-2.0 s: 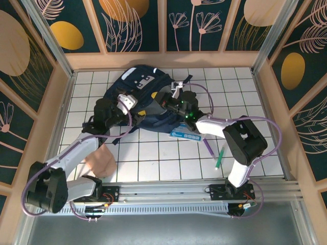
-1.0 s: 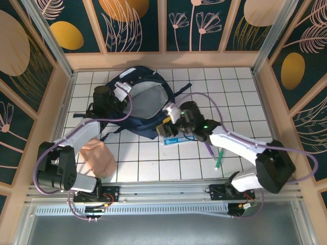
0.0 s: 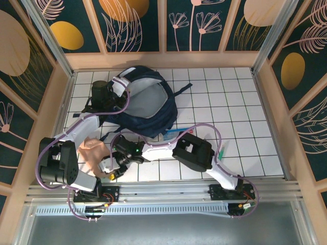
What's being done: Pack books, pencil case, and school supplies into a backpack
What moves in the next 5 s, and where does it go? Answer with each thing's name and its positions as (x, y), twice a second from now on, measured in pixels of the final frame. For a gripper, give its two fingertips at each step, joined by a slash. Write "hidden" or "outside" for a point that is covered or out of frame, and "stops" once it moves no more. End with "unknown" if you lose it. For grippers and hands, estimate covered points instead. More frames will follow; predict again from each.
navy backpack: (141, 102) (141, 102) (141, 103) (143, 106) (145, 107) (148, 109) stops
pink pencil case: (96, 158) (116, 136) (136, 119) (151, 113) (155, 110) (159, 112) (161, 113) (160, 115) (156, 112) (149, 102) (145, 99)
blue stationery packet: (179, 136) (179, 136) (180, 137) (180, 141) (180, 143) (182, 145) stops
robot's left gripper: (127, 89)/(128, 90) (128, 89)/(129, 91) (129, 89)/(130, 90) (134, 94)/(135, 96) (136, 98)/(136, 99) (139, 103)/(140, 104) (139, 101)/(140, 102) (139, 101)/(140, 102) (139, 101)/(140, 102) (139, 96)/(140, 97) (138, 91)/(138, 93)
robot's right gripper: (108, 176)/(102, 166) (118, 164)/(118, 163) (142, 125)/(142, 124) (160, 108)/(160, 108) (167, 97)/(167, 102) (171, 100)/(175, 106) (177, 102)/(184, 111) (167, 114)/(172, 120) (163, 111)/(163, 111) (154, 99)/(155, 99) (152, 95)/(155, 101)

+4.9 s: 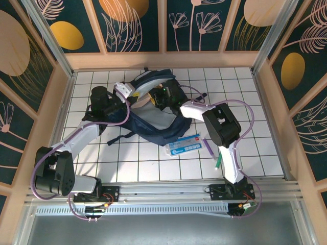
robot's left gripper: (138, 92)/(139, 93) (134, 88)/(135, 90) (132, 88)/(133, 89) (132, 88)/(133, 89) (130, 88)/(131, 89) (130, 89)/(131, 91) (133, 94)/(134, 95) (133, 95)/(134, 96) (132, 98)/(133, 99) stops
robot's right gripper: (150, 92)/(152, 97) (172, 106)/(184, 112) (185, 135)/(193, 147) (183, 134)/(193, 149) (183, 135)/(190, 144) (187, 133)/(192, 138) (177, 117)/(183, 124) (178, 139)/(187, 150) (159, 149)/(168, 146) (166, 153)/(171, 150) (171, 149)/(171, 149)

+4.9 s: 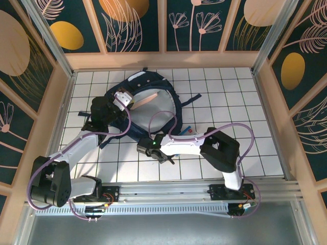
blue stationery packet: (180, 141) hidden hidden (162, 118) (160, 121) (160, 121) (160, 121) (161, 121) (161, 121) (160, 124) (156, 118)
robot's right gripper: (169, 151)/(169, 151) (172, 129)/(172, 129) (160, 105)/(161, 105) (142, 121)/(146, 117) (161, 119)/(172, 121) (162, 118)/(171, 125) (172, 114)/(177, 117) (170, 115)/(174, 118) (159, 108)/(168, 114) (158, 119)/(167, 127) (162, 126)/(166, 129)

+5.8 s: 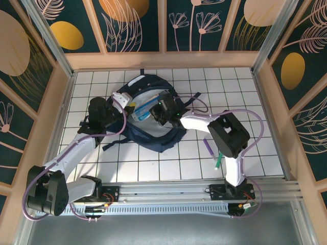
navy backpack: (146, 112) (146, 113) (147, 114) (146, 114) (146, 114) (150, 106) (154, 97) (157, 92) (157, 91) (157, 97) (157, 97)
robot's left gripper: (134, 102)/(135, 104) (135, 105)/(137, 108) (120, 104)/(130, 115) (113, 125)/(126, 124) (115, 120)/(121, 119) (122, 126)/(122, 126) (129, 108)/(134, 112) (137, 105)/(138, 113) (138, 105)/(138, 108) (142, 107)/(142, 107) (141, 110)/(142, 120)
robot's right gripper: (151, 110)/(152, 112) (160, 111)/(167, 117) (174, 107)/(182, 107) (146, 114)/(155, 110) (134, 132)/(149, 123) (157, 115)/(173, 109) (161, 101)/(173, 100) (168, 108)/(180, 110) (169, 114)/(180, 116) (162, 115)/(171, 116) (157, 118)/(166, 118)

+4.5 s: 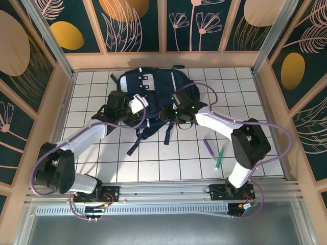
navy backpack: (157, 97) (157, 97) (157, 97) (158, 94) (161, 100) (164, 104) (165, 107) (164, 108) (157, 109) (151, 110) (149, 109)
robot's left gripper: (142, 107)/(142, 107) (141, 110)/(142, 120) (142, 101)/(142, 116) (143, 107)/(144, 111) (148, 108)/(148, 108) (151, 115)/(151, 115) (151, 117)/(151, 117) (149, 117)/(149, 117) (139, 118)/(139, 118) (141, 110)/(140, 126) (151, 126)/(151, 128)
robot's right gripper: (162, 115)/(171, 117) (157, 118)/(166, 118) (174, 117)/(182, 118) (172, 115)/(180, 116) (164, 115)/(174, 113) (165, 114)/(175, 114) (173, 116)/(173, 116) (178, 118)/(179, 118) (189, 126)/(189, 126) (164, 136)/(164, 136) (161, 135)/(161, 135)

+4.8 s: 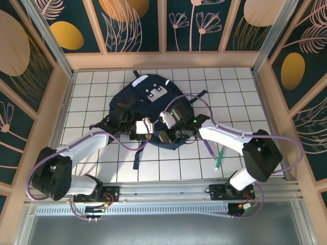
navy backpack: (150, 110) (147, 108) (155, 110) (162, 112) (168, 113) (163, 111) (152, 108) stops
robot's left gripper: (152, 124)/(150, 135) (149, 124)/(149, 124) (135, 115)/(135, 118) (147, 115)/(144, 134) (151, 123)/(149, 128) (148, 123)/(148, 123) (140, 119)/(139, 127) (151, 123)/(148, 133) (148, 126)/(148, 126) (151, 121)/(151, 121) (152, 124)/(152, 125)
robot's right gripper: (160, 136)/(160, 136) (176, 125)/(176, 125) (167, 127)/(168, 127) (154, 139)/(154, 139) (155, 136)/(155, 136) (167, 128)/(167, 128) (179, 124)/(179, 123) (171, 130)/(175, 128) (169, 129)/(175, 127) (163, 129)/(170, 128) (162, 123)/(169, 122)

